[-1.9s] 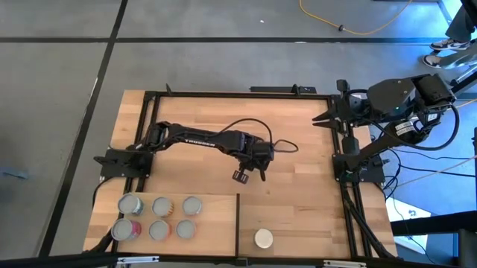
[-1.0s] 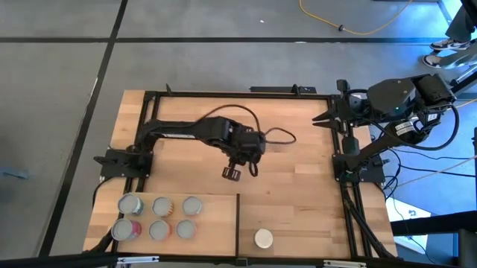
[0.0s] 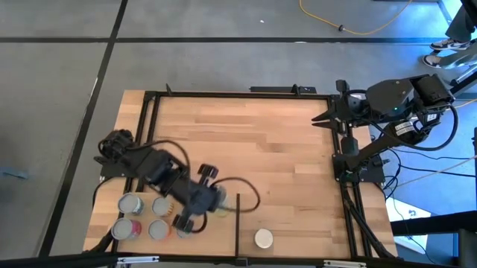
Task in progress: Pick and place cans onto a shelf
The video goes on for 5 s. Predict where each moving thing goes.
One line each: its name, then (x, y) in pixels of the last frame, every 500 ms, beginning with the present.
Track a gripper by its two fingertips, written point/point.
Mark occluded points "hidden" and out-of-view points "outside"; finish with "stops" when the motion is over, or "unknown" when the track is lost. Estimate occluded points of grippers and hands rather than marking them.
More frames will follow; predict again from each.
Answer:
yellow-green can with white lid: (218, 202) (210, 223) (211, 228) stops
robot's left gripper: (212, 204)/(212, 204) (203, 228)/(203, 228) (203, 235)/(203, 235) (206, 239)/(206, 239) (207, 238)/(207, 240) (208, 236)/(207, 238) (212, 201)/(212, 203) (205, 186)/(205, 188) (201, 184)/(200, 187) stops
robot's right gripper: (312, 126)/(311, 122) (312, 126)/(311, 122) (312, 126)/(312, 122) (312, 126)/(312, 122) (312, 126)/(312, 122) (312, 127)/(312, 123) (302, 164)/(300, 161) (284, 203)/(283, 200) (267, 223)/(266, 221) (264, 228)/(262, 226) (262, 229)/(261, 227)

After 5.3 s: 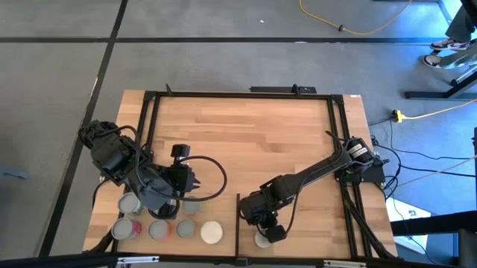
blue can with white lid: (263, 238) (263, 238) (263, 238) (263, 239) (265, 234) (266, 215) (262, 186) (240, 157) stops
robot's left gripper: (200, 184)/(199, 186) (200, 184)/(199, 186) (200, 184)/(199, 186) (200, 184)/(199, 186) (200, 184)/(199, 187) (198, 188)/(197, 190) (198, 188)/(197, 190) (199, 186)/(198, 188) (203, 178)/(203, 181) (203, 178)/(203, 181) (205, 170)/(205, 172)
robot's right gripper: (262, 229)/(261, 227) (262, 230)/(260, 227) (262, 231)/(261, 229) (260, 229)/(259, 227) (259, 233)/(259, 232) (265, 206)/(265, 205) (261, 179)/(261, 179) (238, 153)/(238, 153) (239, 153)/(239, 153) (240, 150)/(240, 150) (241, 143)/(241, 141)

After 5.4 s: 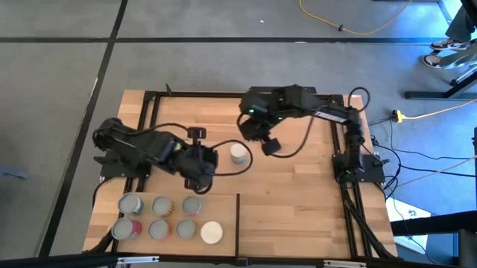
blue can with white lid: (238, 153) (238, 153) (238, 153) (238, 153) (238, 153) (239, 153) (240, 153) (241, 153) (241, 149) (234, 163) (224, 186)
robot's left gripper: (209, 156)/(209, 158) (207, 148)/(207, 148) (216, 141)/(216, 144) (229, 154)/(228, 156) (234, 157)/(232, 159) (235, 155)/(234, 157) (237, 154)/(236, 156) (237, 156)/(237, 157) (237, 152)/(237, 152) (230, 158)/(230, 158) (215, 190)/(215, 190)
robot's right gripper: (246, 137)/(245, 136) (270, 131)/(270, 129) (289, 123)/(288, 121) (302, 119)/(302, 117) stops

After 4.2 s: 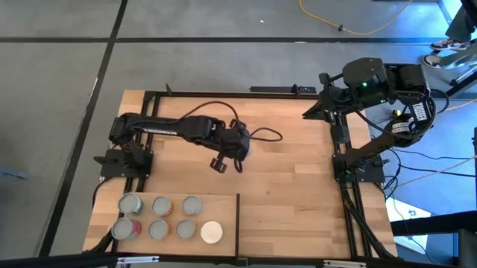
blue can with white lid: (241, 147) (229, 173) (222, 191) (218, 203) stops
robot's left gripper: (238, 150)/(238, 150) (223, 171)/(223, 171) (212, 198)/(212, 198) (212, 208)/(212, 208) (212, 207)/(212, 208) (213, 206)/(212, 209) (216, 210)/(216, 210) (201, 175)/(201, 175) (156, 127)/(156, 127) (107, 92)/(107, 92) (89, 85)/(89, 85)
robot's right gripper: (303, 119)/(303, 117) (303, 119)/(303, 117) (303, 119)/(303, 117) (303, 119)/(303, 117) (303, 119)/(303, 117) (303, 119)/(303, 117) (303, 118)/(303, 117) (318, 112)/(318, 112) (346, 108)/(346, 108) (362, 109)/(362, 109) (362, 114)/(362, 114)

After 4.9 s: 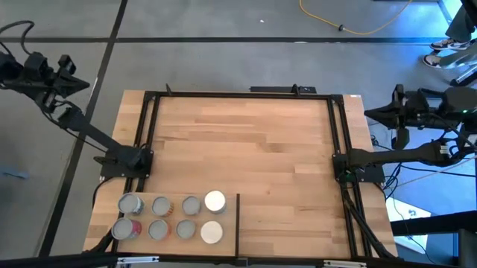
robot's left gripper: (91, 86)/(91, 86) (84, 87)/(84, 87) (88, 95)/(88, 95) (86, 113)/(86, 113) (119, 128)/(119, 128) (156, 150)/(156, 150) (163, 160)/(163, 160) (163, 163)/(163, 163) (172, 170)/(172, 170) (178, 172)/(178, 172) (185, 171)/(185, 171)
robot's right gripper: (363, 113)/(363, 113) (362, 116)/(362, 116) (353, 123)/(353, 123) (342, 129)/(342, 129) (320, 140)/(320, 140) (308, 150)/(308, 150) (304, 156)/(304, 155) (302, 158)/(302, 158) stops

